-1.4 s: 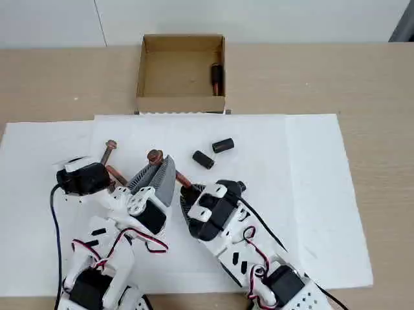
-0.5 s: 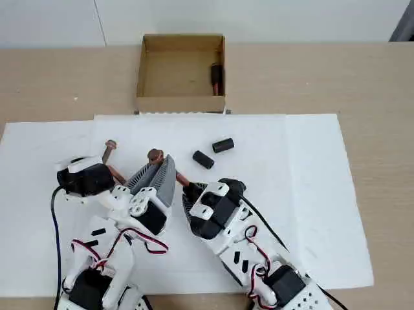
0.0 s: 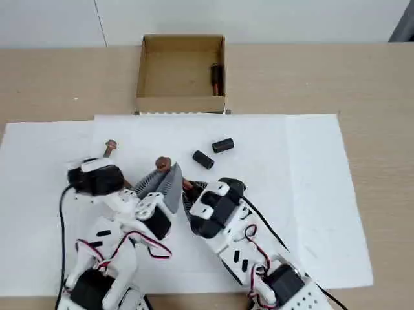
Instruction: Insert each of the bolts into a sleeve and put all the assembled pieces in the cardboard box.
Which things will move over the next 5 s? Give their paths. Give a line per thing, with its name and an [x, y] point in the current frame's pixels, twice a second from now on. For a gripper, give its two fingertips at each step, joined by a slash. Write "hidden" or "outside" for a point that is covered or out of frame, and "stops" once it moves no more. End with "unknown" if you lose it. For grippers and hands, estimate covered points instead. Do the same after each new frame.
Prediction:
copper bolt: [179, 177] [186, 184] [193, 191] [202, 196] [214, 194] [227, 191] hidden hidden [213, 72] [205, 59] hidden
black sleeve: [195, 193] [197, 194] [199, 196] [202, 197] [215, 194] [228, 192] hidden hidden [213, 73] [205, 59] hidden
left gripper: [164, 167]/[177, 163] [167, 171]/[186, 170] [170, 175]/[196, 178] [168, 177]/[197, 183] [146, 174]/[165, 177] [124, 172]/[132, 172] [129, 174]/[136, 174] stops
right gripper: [184, 194]/[197, 182] [184, 194]/[197, 181] [185, 193]/[197, 180] [188, 193]/[200, 180] [201, 191]/[214, 180] [214, 189]/[228, 181] [214, 178]/[228, 171] [212, 124]/[226, 118] [206, 76]/[220, 70] [197, 66]/[212, 60] [191, 74]/[207, 67]

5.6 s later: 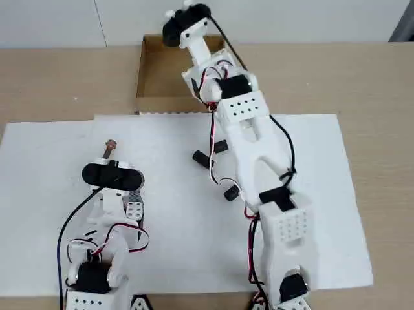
black sleeve: [203, 160] [203, 160] [203, 160] [203, 160] [203, 160] [203, 160] hidden hidden hidden hidden [297, 197]
left gripper: [130, 176]/[138, 176] [130, 176]/[138, 176] [130, 176]/[138, 176] [130, 176]/[138, 176] [130, 176]/[138, 176] [130, 176]/[138, 176] [130, 176]/[138, 176] [130, 176]/[138, 176] [127, 176]/[135, 176] [114, 155]/[122, 155] [101, 137]/[112, 139]
right gripper: [190, 73]/[212, 64] [203, 94]/[223, 85] [198, 134]/[215, 121] [195, 161]/[211, 146] [196, 164]/[209, 150] [197, 165]/[207, 153] [195, 159]/[205, 147] [226, 136]/[240, 130] [268, 169]/[284, 167] [280, 186]/[296, 186] [289, 200]/[306, 201]

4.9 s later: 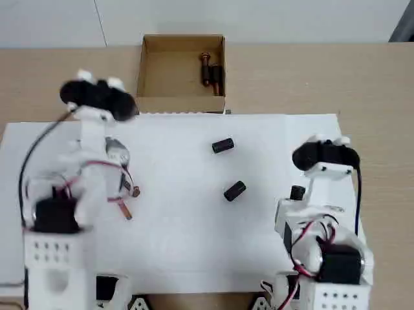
copper bolt: hidden [104, 161] [104, 161] [104, 161] [104, 157] [104, 147] [104, 137] [99, 139] [95, 149] [98, 161] [102, 168]
black sleeve: [297, 197] [299, 196] [299, 196] [298, 193] [299, 190] [300, 189] [302, 188] [305, 195] [305, 198] [303, 186] [259, 178]
left gripper: [103, 138]/[112, 139] [92, 134]/[111, 138] [92, 143]/[115, 149] [95, 151]/[114, 157] [96, 152]/[113, 158] [97, 144]/[111, 148] [99, 135]/[110, 139] [96, 130]/[107, 133] [93, 133]/[104, 134] [94, 144]/[105, 144] [94, 151]/[106, 148]
right gripper: [289, 200]/[305, 201] [289, 198]/[307, 201] [289, 198]/[307, 201] [289, 194]/[307, 196] [289, 191]/[307, 192] [290, 187]/[309, 189] [291, 184]/[310, 185] [293, 190]/[313, 191] [293, 194]/[313, 194] [292, 183]/[311, 181] [248, 178]/[267, 173]

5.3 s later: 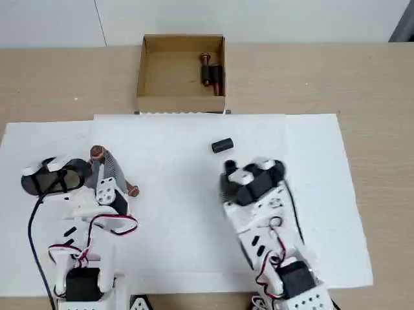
copper bolt: [104, 172] [131, 166] [158, 161] [172, 168] [182, 179] [192, 189] [197, 189] [199, 192] [224, 183] [231, 155] [238, 127]
black sleeve: [234, 173] [217, 182] [200, 191] [198, 193] [199, 193] [200, 193] [196, 189] [200, 192] [223, 180] [230, 153] [237, 126]
left gripper: [94, 156]/[106, 150] [119, 153]/[132, 148] [144, 151]/[157, 146] [157, 159]/[170, 154] [167, 169]/[180, 165] [177, 180]/[190, 176] [180, 180]/[204, 187] [166, 167]/[198, 173] [132, 156]/[139, 156] [132, 163]/[139, 163] [131, 170]/[139, 170]
right gripper: [223, 176]/[240, 168] [207, 185]/[223, 176] [191, 195]/[205, 183] [188, 196]/[201, 184] [189, 195]/[201, 183] [189, 194]/[201, 181] [188, 193]/[200, 180] [189, 193]/[201, 180] [210, 179]/[226, 169] [217, 152]/[234, 144] [224, 126]/[242, 119]

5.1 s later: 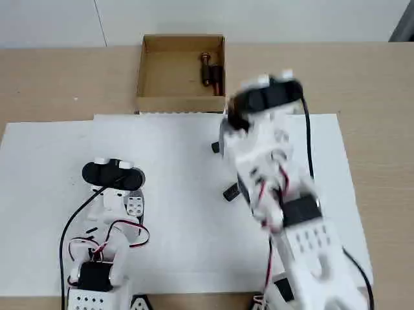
copper bolt: [239, 121] [220, 65] [205, 67] hidden [198, 83] stops
black sleeve: [239, 121] [220, 66] [205, 67] hidden [199, 86] stops
right gripper: [225, 121]/[243, 114] [211, 71]/[228, 66] [198, 72]/[213, 67] [193, 81]/[209, 75] [191, 85]/[211, 76] [197, 101]/[219, 92] [207, 127]/[229, 120] [217, 153]/[240, 147] [223, 175]/[246, 175] [221, 184]/[245, 189] [217, 189]/[242, 195]

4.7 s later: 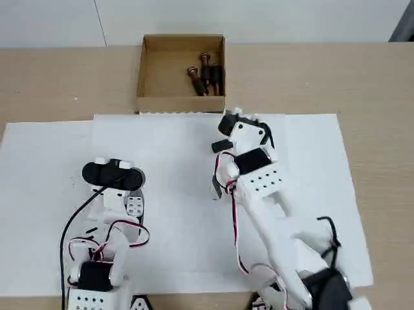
black sleeve: hidden [235, 191] [235, 191] [235, 191] [236, 191] [236, 189] [237, 187] [258, 189] [260, 201] [258, 198] [257, 192]
left gripper: [131, 171]/[139, 172] [131, 171]/[139, 172] [131, 171]/[139, 172] [131, 171]/[139, 172] [131, 171]/[139, 172] [131, 171]/[139, 172] [131, 171]/[139, 172] [120, 169]/[128, 170] [101, 165]/[111, 164] [96, 175]/[112, 168] [97, 187]/[111, 178]
right gripper: [219, 185]/[243, 191] [215, 192]/[241, 198] [219, 181]/[244, 193] [223, 183]/[244, 192] [227, 184]/[243, 191] [228, 183]/[244, 188] [229, 181]/[245, 185] [250, 183]/[267, 188] [251, 195]/[269, 201] [250, 193]/[268, 198] [249, 187]/[266, 193]

